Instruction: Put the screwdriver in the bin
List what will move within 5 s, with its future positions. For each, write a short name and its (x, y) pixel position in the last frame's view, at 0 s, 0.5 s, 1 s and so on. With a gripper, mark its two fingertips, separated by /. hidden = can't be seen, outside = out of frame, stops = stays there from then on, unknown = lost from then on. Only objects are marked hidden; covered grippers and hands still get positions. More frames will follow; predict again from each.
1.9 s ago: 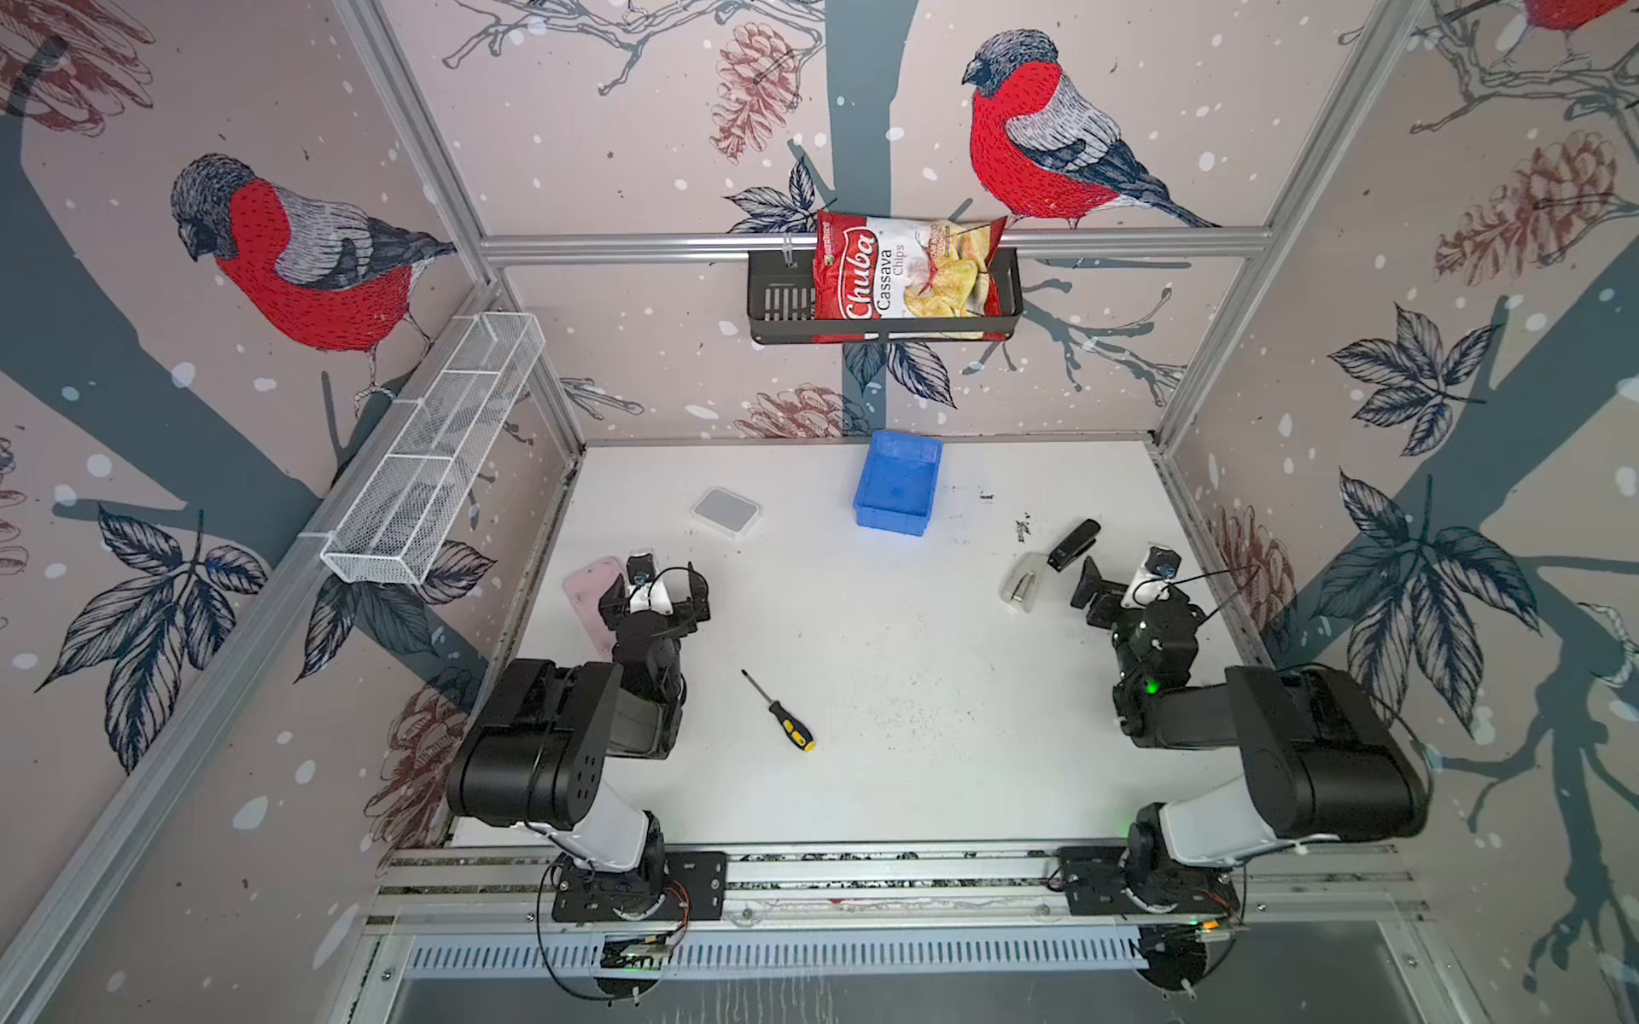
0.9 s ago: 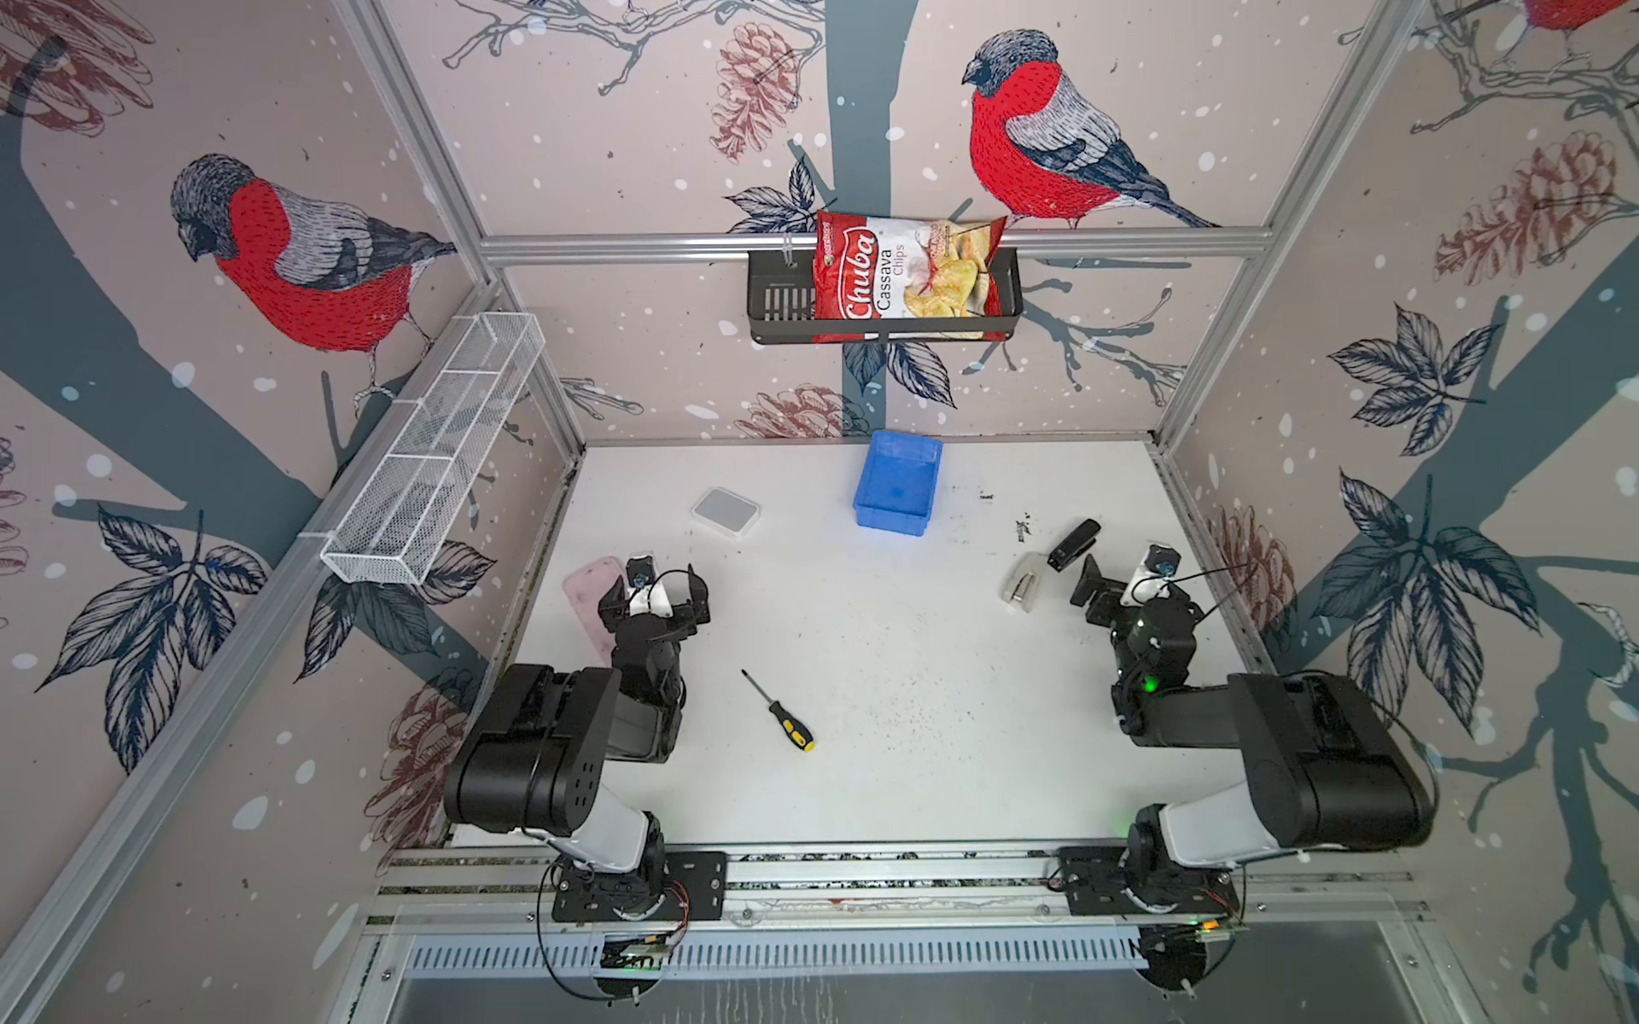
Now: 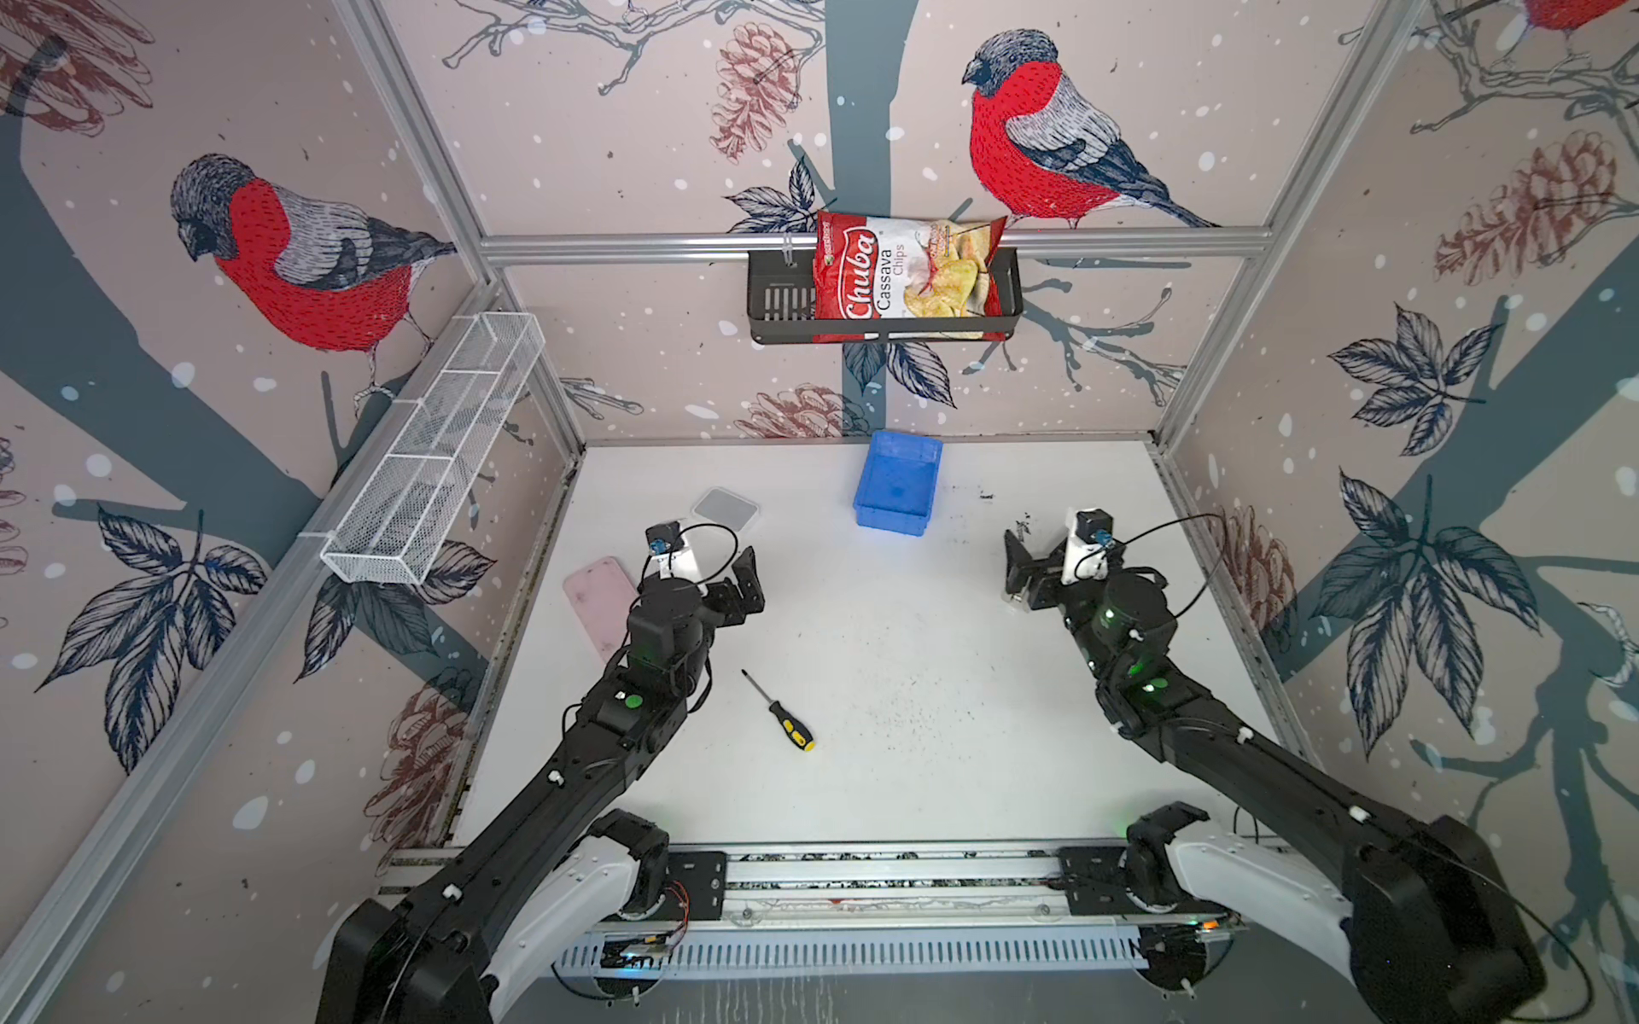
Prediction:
black and yellow screwdriver: (781, 712) (781, 712) (781, 712) (781, 712) (781, 712) (779, 714) (780, 695) (803, 622) (845, 534) (886, 504) (891, 507)
left gripper: (676, 548)/(750, 545) (713, 621)/(763, 611) (736, 677)/(775, 656) (738, 707)/(786, 671) (739, 708)/(785, 674) (746, 706)/(778, 683) (762, 682)/(776, 674) (788, 611)/(799, 603) (830, 520)/(838, 512) (871, 484)/(878, 476) (878, 484)/(886, 476)
right gripper: (1007, 530)/(1070, 532) (926, 602)/(984, 595) (881, 648)/(934, 635) (886, 655)/(940, 643) (888, 657)/(941, 644) (889, 659)/(942, 645) (891, 650)/(944, 637) (895, 615)/(947, 599) (898, 573)/(941, 545) (896, 558)/(922, 532) (899, 552)/(916, 536)

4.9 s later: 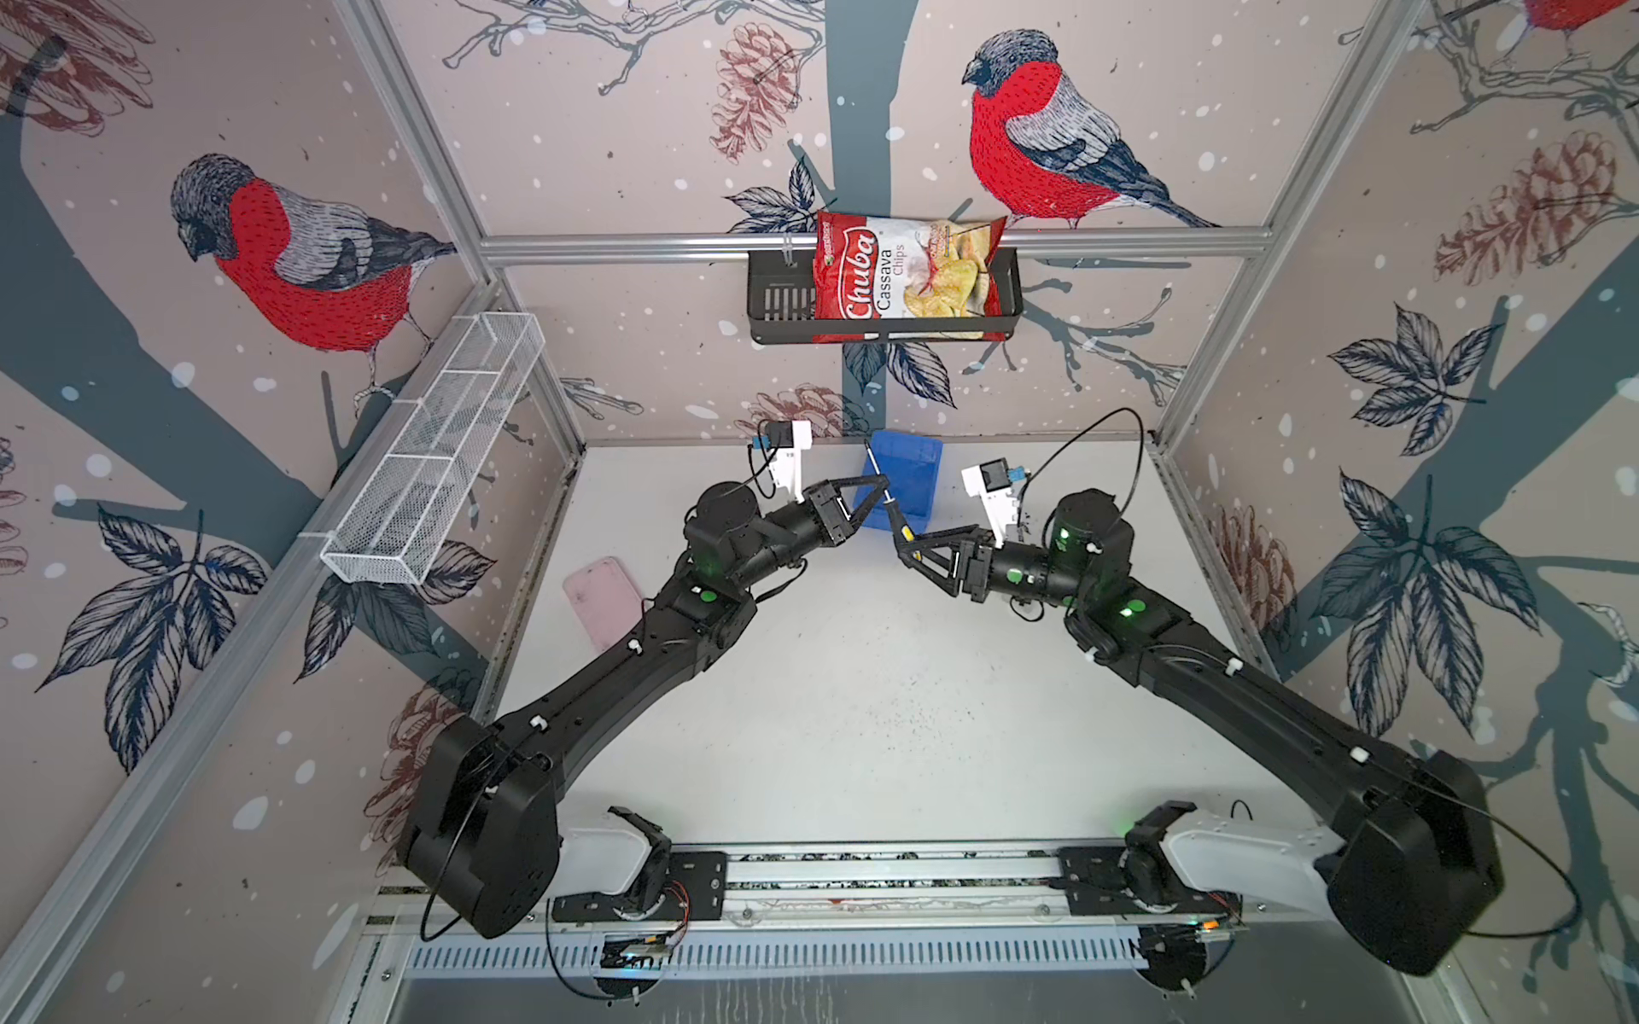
black and yellow screwdriver: (891, 507) (891, 507) (912, 502) (976, 474) (960, 466) (919, 458) hidden hidden (889, 494) stops
left gripper: (878, 484)/(886, 476) (878, 484)/(886, 476) (866, 502)/(894, 471) (830, 507)/(884, 550) (807, 517)/(855, 566) (802, 520)/(850, 566) (809, 520)/(858, 566) (807, 520)/(855, 566) (807, 520)/(855, 566) (746, 531)/(807, 553) (697, 543)/(767, 549)
right gripper: (899, 553)/(917, 535) (901, 550)/(912, 540) (919, 550)/(930, 540) (971, 520)/(986, 512) (953, 504)/(971, 499) (909, 492)/(925, 489) (896, 504)/(909, 504) (891, 504)/(909, 507) (889, 476)/(917, 486) (1007, 491)/(1059, 502) (1080, 508)/(1148, 520)

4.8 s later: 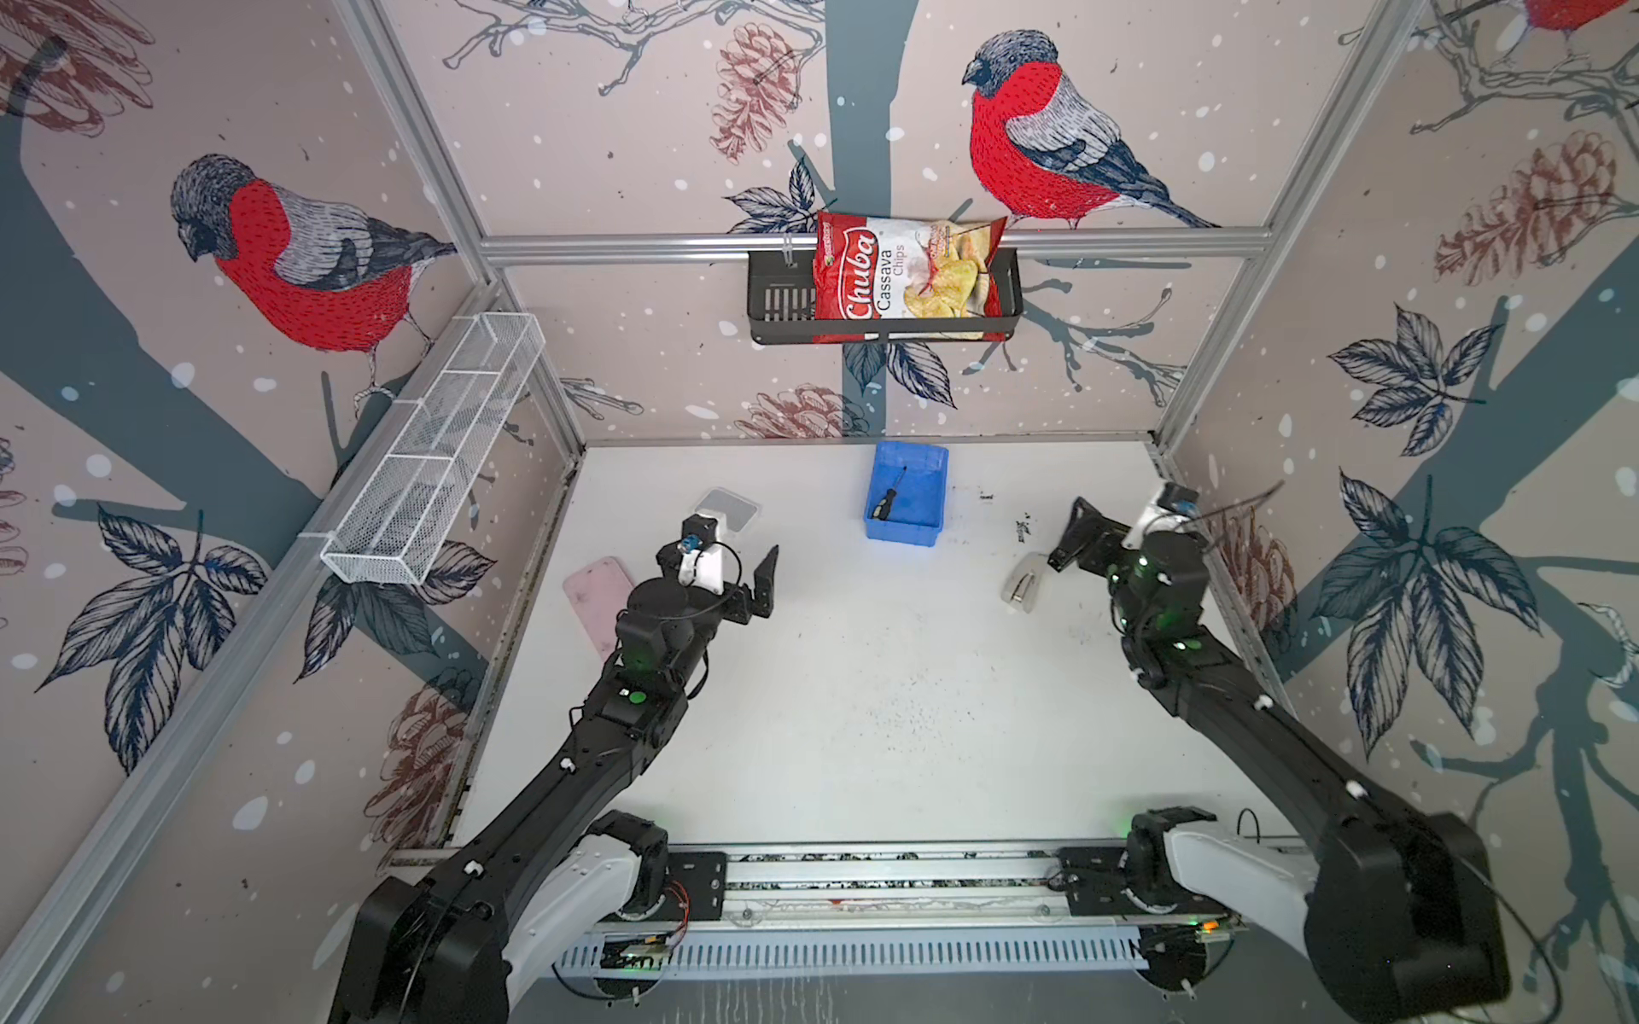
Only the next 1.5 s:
left gripper: (709, 538)/(779, 545) (677, 552)/(750, 554) (645, 567)/(722, 564) (620, 579)/(699, 571)
right gripper: (1078, 499)/(1145, 512) (1083, 520)/(1152, 532) (1087, 541)/(1159, 552) (1091, 558)/(1165, 568)

